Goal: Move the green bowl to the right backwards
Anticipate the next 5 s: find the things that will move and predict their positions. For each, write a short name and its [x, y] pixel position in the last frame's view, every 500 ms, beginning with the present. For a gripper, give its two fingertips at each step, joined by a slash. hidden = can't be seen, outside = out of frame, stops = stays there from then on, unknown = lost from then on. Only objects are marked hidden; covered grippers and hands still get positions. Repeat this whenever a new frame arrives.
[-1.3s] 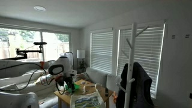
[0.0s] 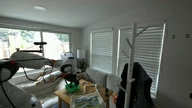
green bowl: [72, 88] [72, 88] [72, 88] [72, 88] [72, 88] [73, 88] [74, 87] [77, 82] [79, 80] [82, 81] [86, 82]
gripper: [77, 87]/[72, 84] [78, 87]/[73, 84] [79, 87]/[75, 85] [80, 87]/[75, 85] [78, 89]/[73, 87] [77, 89]/[75, 88] [77, 88]/[77, 88] [81, 82]/[81, 82] [82, 81]/[81, 81] [88, 82]/[88, 82] [91, 83]/[91, 83]

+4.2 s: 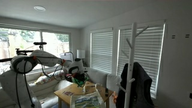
green bowl: [80, 81] [84, 82] [88, 83] [90, 83] [97, 81] [100, 82] [103, 84] [102, 86] [100, 86] [98, 86] [97, 87]
gripper: [84, 82]/[84, 82] [90, 82]/[90, 82] [92, 84]/[92, 84] [93, 85]/[92, 84] [102, 82]/[101, 82] [105, 82]/[104, 81] [107, 85]/[107, 85] [107, 86]/[106, 85] [105, 86]/[104, 86] [102, 87]/[102, 87] [102, 88]/[101, 88]

